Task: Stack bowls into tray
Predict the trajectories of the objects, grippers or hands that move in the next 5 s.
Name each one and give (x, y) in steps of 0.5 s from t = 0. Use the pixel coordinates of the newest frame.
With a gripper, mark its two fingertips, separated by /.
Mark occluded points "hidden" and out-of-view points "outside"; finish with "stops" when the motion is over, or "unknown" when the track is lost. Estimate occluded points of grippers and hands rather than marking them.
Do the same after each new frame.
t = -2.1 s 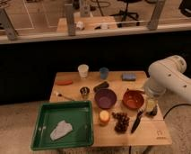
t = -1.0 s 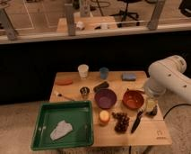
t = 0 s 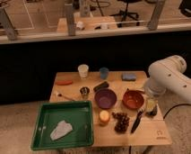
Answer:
red bowl: (133, 100) (133, 100) (133, 100) (133, 100) (133, 100) (133, 100) (132, 99) (129, 96) (124, 93) (115, 92) (108, 95)
robot's right gripper: (147, 111)/(142, 89) (147, 111)/(142, 89) (147, 111)/(142, 89) (143, 115)/(138, 94) (137, 117)/(132, 97) (134, 118)/(129, 99) (131, 113)/(128, 103) (130, 108)/(130, 107) (128, 102)/(127, 101) (119, 104)/(118, 102) (114, 110)/(109, 100)

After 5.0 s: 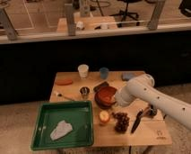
red bowl: (108, 95) (106, 101) (105, 105) (105, 106) (105, 107) (106, 108) (106, 108) (106, 109) (105, 111) stops
purple bowl: (106, 99) (105, 100) (105, 102) (105, 104) (105, 106) (106, 107) (106, 107) (106, 108) (105, 110) stops
red-yellow apple: (104, 117) (104, 120) (103, 126) (102, 133) (101, 139) (101, 141) stops
robot's right gripper: (114, 110)/(109, 100) (115, 114)/(105, 95) (116, 115)/(106, 96) (120, 114)/(111, 94) (120, 115)/(111, 95) (118, 115)/(110, 96) (119, 117)/(111, 98) (118, 118)/(111, 99) (117, 114)/(115, 97) (118, 113)/(117, 96) (117, 113)/(118, 97)

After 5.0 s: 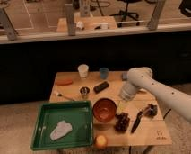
red bowl: (104, 111) (104, 111) (105, 110) (106, 110) (107, 109) (108, 108) (105, 107) (100, 107) (94, 108) (86, 111) (82, 115)
purple bowl: (104, 109) (104, 110) (105, 110) (105, 109) (106, 109) (107, 108) (104, 108) (99, 109) (92, 109) (84, 112) (81, 117)
robot's right gripper: (117, 113)/(118, 97) (113, 111)/(117, 96) (110, 112)/(116, 97) (108, 111)/(112, 100) (109, 107)/(110, 104) (109, 102)/(110, 101) (107, 100)/(107, 100) (100, 101)/(100, 100) (93, 101)/(93, 100) (84, 104)/(84, 103) (81, 107)/(81, 106)

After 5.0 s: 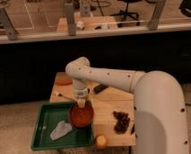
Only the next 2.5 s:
red bowl: (82, 115) (79, 118) (79, 119) (79, 117) (77, 114) (74, 112)
purple bowl: (81, 117) (79, 119) (79, 119) (78, 118) (77, 114) (74, 112)
robot's right gripper: (81, 107)/(81, 106) (80, 110)/(79, 108) (80, 115)/(79, 104) (80, 118)/(79, 102) (80, 116)/(80, 101) (84, 109)/(83, 94)

